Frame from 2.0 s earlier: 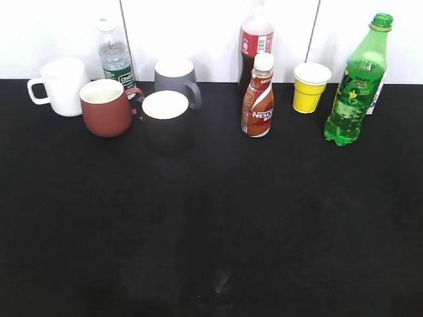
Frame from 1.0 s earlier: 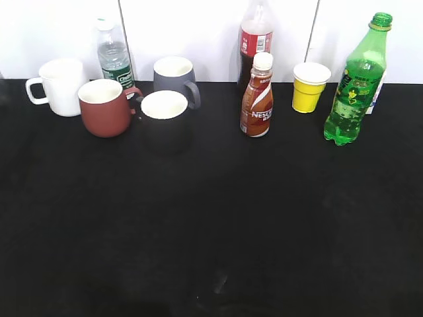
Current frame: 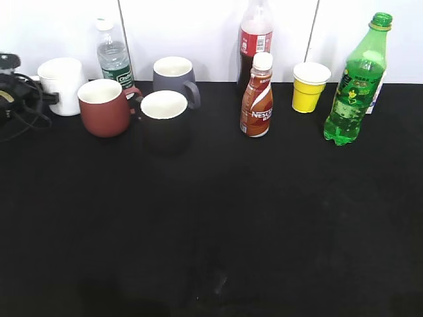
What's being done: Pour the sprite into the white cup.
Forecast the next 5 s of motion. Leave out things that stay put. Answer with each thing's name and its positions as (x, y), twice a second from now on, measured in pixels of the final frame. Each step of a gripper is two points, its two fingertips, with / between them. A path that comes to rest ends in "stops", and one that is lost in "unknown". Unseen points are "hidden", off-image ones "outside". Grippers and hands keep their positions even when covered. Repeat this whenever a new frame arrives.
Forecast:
white mug: (61, 87) (35, 59) (74, 89) (112, 118) (113, 118) (119, 123) (129, 132) (132, 139) stops
green Sprite bottle: (358, 83) (358, 83) (358, 83) (357, 83) (352, 78) (315, 36) (214, 53) (211, 58) (210, 52) (209, 47) (209, 45)
robot's left gripper: (33, 85)/(40, 85) outside (74, 86)/(77, 87) (79, 92)/(83, 93) (79, 91)/(83, 92) (88, 94)/(91, 95) (103, 100)/(106, 101) (110, 111)/(113, 112) (111, 100)/(114, 102) stops
robot's right gripper: outside outside outside (343, 110)/(380, 110) (331, 103)/(353, 102) (281, 61)/(304, 49) (224, 79)/(236, 52) (240, 58)/(245, 28) (245, 39)/(248, 9) (248, 28)/outside (248, 27)/outside

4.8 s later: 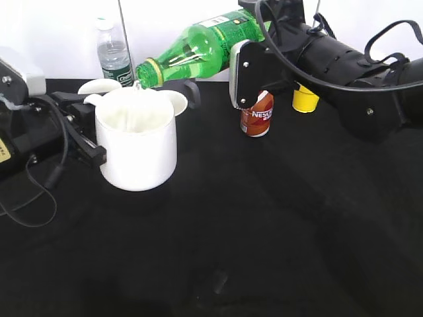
white mug: (135, 140) (135, 140) (113, 118) (59, 65) (31, 39) (43, 57) (55, 74) (63, 85) stops
green Sprite bottle: (209, 45) (208, 44) (217, 36) (239, 18) (271, 14) (317, 33) (364, 52) (380, 70) (354, 79) stops
robot's left gripper: (111, 99)/(114, 101) (111, 100)/(114, 101) (111, 99)/(114, 101) (10, 42)/(14, 42) (19, 53)/(21, 52) (32, 78)/(45, 77) (11, 94)/(30, 92) (63, 102)/(82, 104) (72, 113)/(93, 116) outside/(28, 222) outside
robot's right gripper: (248, 27)/outside (248, 27)/outside (247, 25)/outside (233, 20)/(257, 3) (232, 18)/(257, 5) (232, 18)/(257, 5) (297, 21)/(324, 13) (340, 101)/(360, 100) (340, 127)/(371, 126) (409, 173)/outside outside

